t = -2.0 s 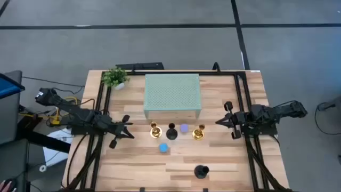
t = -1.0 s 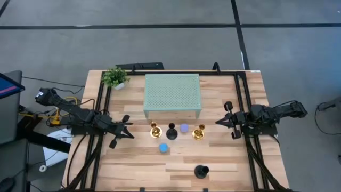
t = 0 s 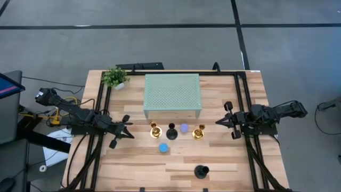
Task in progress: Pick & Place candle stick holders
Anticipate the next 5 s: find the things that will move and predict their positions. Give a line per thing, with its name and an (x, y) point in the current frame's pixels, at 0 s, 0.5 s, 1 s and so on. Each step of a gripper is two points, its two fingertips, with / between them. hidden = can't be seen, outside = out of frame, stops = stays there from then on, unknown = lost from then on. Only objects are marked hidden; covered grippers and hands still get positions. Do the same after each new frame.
robot's left gripper: (134, 138)/(134, 138) (134, 138)/(134, 138) (135, 138)/(134, 138) (135, 138)/(135, 138) (136, 136)/(136, 137) (136, 136)/(136, 136) (139, 131)/(139, 131) (143, 131)/(143, 131) (149, 131)/(149, 131) (150, 132)/(151, 133) (151, 128)/(152, 131)

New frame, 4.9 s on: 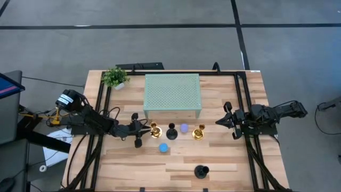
gold candlestick holder: (155, 130) (155, 130) (155, 130) (155, 130) (155, 130) (155, 130) (155, 131) (152, 132) (152, 125) (157, 103) (168, 79)
robot's left gripper: (151, 128)/(152, 130) (154, 129)/(155, 134) (154, 126)/(155, 130) (157, 129)/(158, 133) (158, 129)/(159, 133) (159, 129)/(159, 133) (159, 131)/(159, 132) (155, 134)/(155, 134) (154, 127)/(155, 127) (163, 101)/(163, 102) (173, 81)/(173, 81)

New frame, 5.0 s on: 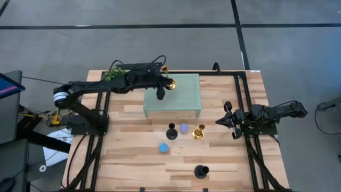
gold candlestick holder: (168, 79) (173, 75) (172, 73) (171, 74) stops
robot's left gripper: (173, 81)/(173, 81) (175, 77)/(175, 78) (175, 75)/(175, 76) (174, 78)/(174, 78) (173, 76)/(174, 78) (172, 75)/(174, 79) (165, 76)/(167, 80) (149, 102)/(149, 104) (146, 120)/(146, 120) (149, 132)/(149, 132) (156, 133)/(156, 133)

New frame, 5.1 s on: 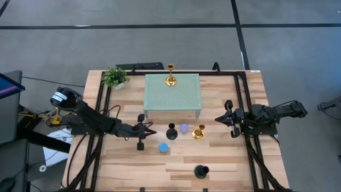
black candlestick holder: (172, 132) (172, 132) (172, 132) (172, 132) (172, 132) (172, 132) (172, 132) (171, 132) (165, 132) (155, 133) (152, 114)
robot's left gripper: (157, 133)/(157, 133) (163, 136)/(163, 136) (165, 132)/(165, 132) (167, 130)/(167, 134) (169, 130)/(169, 135) (172, 129)/(173, 133) (174, 130)/(175, 134) (174, 133)/(174, 133) (170, 131)/(170, 131) (159, 132)/(159, 132) (148, 109)/(148, 110)

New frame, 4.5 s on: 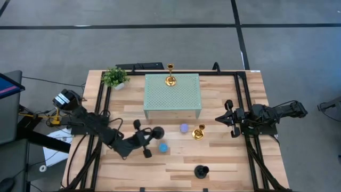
black candlestick holder: (155, 133) (152, 114) (150, 94) (150, 81) (153, 77) (155, 75) stops
robot's left gripper: (159, 132)/(159, 132) (148, 109)/(148, 110) (149, 91)/(149, 91) (150, 77)/(150, 77) (154, 73)/(155, 74) (157, 74)/(157, 75) (156, 75)/(157, 77) (151, 75)/(153, 78) (153, 100)/(154, 103) (153, 117)/(153, 117) (150, 128)/(150, 128)

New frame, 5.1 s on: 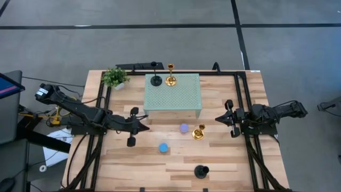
robot's right gripper: (215, 119)/(215, 119) (215, 119)/(215, 119) (215, 119)/(215, 119) (211, 123)/(211, 123) (209, 127)/(209, 127) (206, 124)/(206, 124) (203, 137)/(203, 137) (201, 136)/(201, 136) (200, 135)/(201, 131) (197, 133)/(198, 128) (198, 130)/(198, 130)

